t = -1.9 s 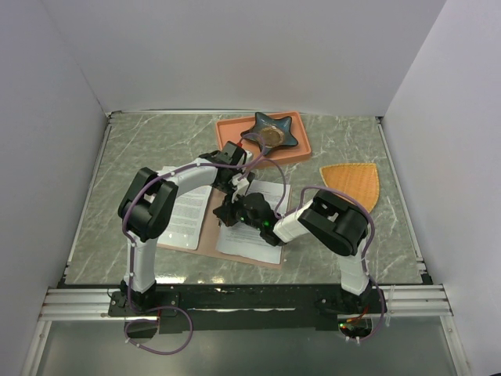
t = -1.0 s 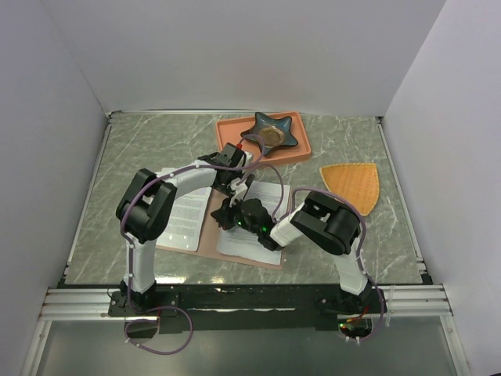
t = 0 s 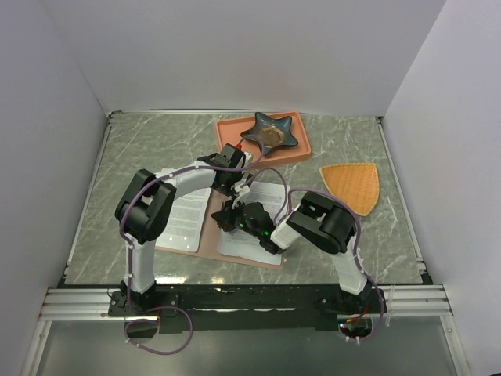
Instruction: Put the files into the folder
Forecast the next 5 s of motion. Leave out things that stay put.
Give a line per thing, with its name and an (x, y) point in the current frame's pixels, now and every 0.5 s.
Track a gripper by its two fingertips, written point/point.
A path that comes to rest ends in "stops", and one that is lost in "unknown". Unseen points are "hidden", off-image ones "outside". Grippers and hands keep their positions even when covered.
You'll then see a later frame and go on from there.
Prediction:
white printed paper sheets: (254, 220) (254, 220) (254, 220) (254, 220) (254, 220) (257, 217) (258, 212) (259, 209) (261, 205) stops
robot's left gripper: (221, 190)/(241, 201) (221, 190)/(241, 200) (221, 190)/(241, 200) (221, 190)/(241, 200) (221, 190)/(241, 200) (220, 190)/(241, 200) (219, 189)/(239, 199) (218, 189)/(238, 199) (216, 190)/(236, 200) (216, 184)/(237, 193) (217, 175)/(239, 183)
robot's right gripper: (213, 217)/(213, 217) (213, 219)/(213, 219) (213, 219)/(213, 219) (214, 220)/(214, 220) (214, 221)/(214, 221) (216, 225)/(216, 225) (216, 225)/(216, 225) (214, 228)/(214, 228) (212, 214)/(212, 214) (218, 200)/(219, 199) (221, 206)/(221, 206)

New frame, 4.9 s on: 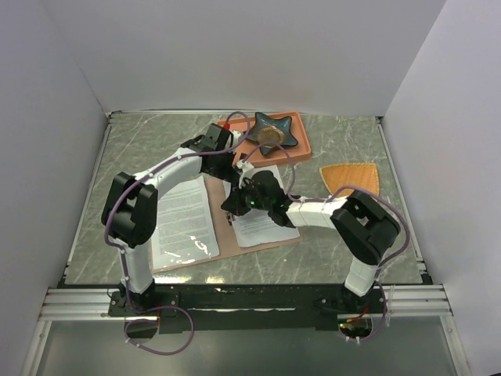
robot's left gripper: (217, 175)/(239, 183) (214, 188)/(235, 196) (216, 189)/(237, 197) stops
robot's right gripper: (222, 206)/(222, 205) (217, 209)/(217, 209) (219, 211)/(219, 211) (222, 214)/(222, 214) (223, 216)/(223, 216) (224, 217)/(224, 217) (224, 216)/(224, 216) (224, 215)/(224, 215) (225, 216)/(225, 216) (226, 216)/(226, 216) (226, 221)/(226, 221)

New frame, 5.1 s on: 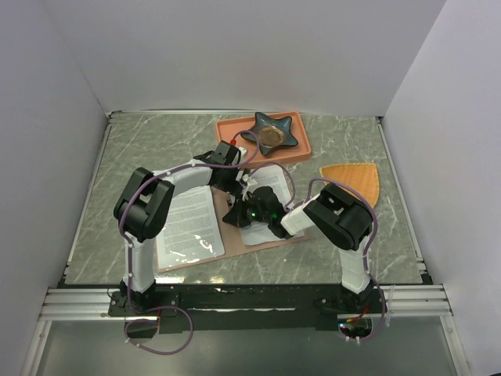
robot's left gripper: (218, 186)/(238, 195) (217, 185)/(237, 194) (217, 185)/(237, 193) (217, 184)/(237, 193) (217, 172)/(238, 180) (156, 161)/(180, 163) (139, 199)/(159, 198) (136, 207)/(154, 206) (138, 212)/(155, 211) (140, 213)/(156, 210) (150, 205)/(165, 203)
robot's right gripper: (226, 221)/(226, 221) (220, 221)/(220, 221) (219, 222)/(219, 222) (220, 219)/(220, 219) (220, 206)/(221, 206) (236, 209)/(248, 205) (228, 207)/(239, 203) (228, 214)/(240, 209) (231, 212)/(236, 211) (229, 209)/(234, 209) (227, 208)/(231, 208)

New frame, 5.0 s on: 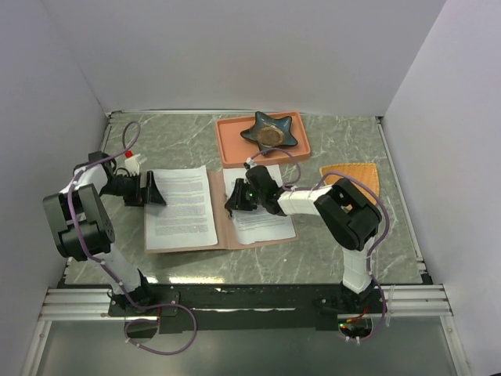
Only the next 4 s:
pinkish-brown folder: (219, 209) (205, 210) (198, 218) (210, 229) (221, 231) (223, 233) (222, 233) (220, 232) (226, 232)
white printed paper sheets: (258, 204) (240, 209) (226, 220) (226, 232) (228, 236) hidden hidden hidden hidden
robot's left gripper: (151, 204)/(166, 203) (154, 193)/(162, 192) (160, 175)/(170, 176) (193, 169)/(207, 173) (236, 190)/(247, 200) (235, 177)/(248, 190) (160, 200)/(177, 216) (164, 210)/(179, 229) (173, 207)/(188, 226)
robot's right gripper: (227, 208)/(231, 208) (209, 213)/(214, 213) (177, 229)/(195, 227) (227, 205)/(239, 204) (264, 243)/(278, 243) (265, 236)/(281, 238) (252, 226)/(271, 231) (239, 211)/(257, 218) (241, 201)/(259, 208)

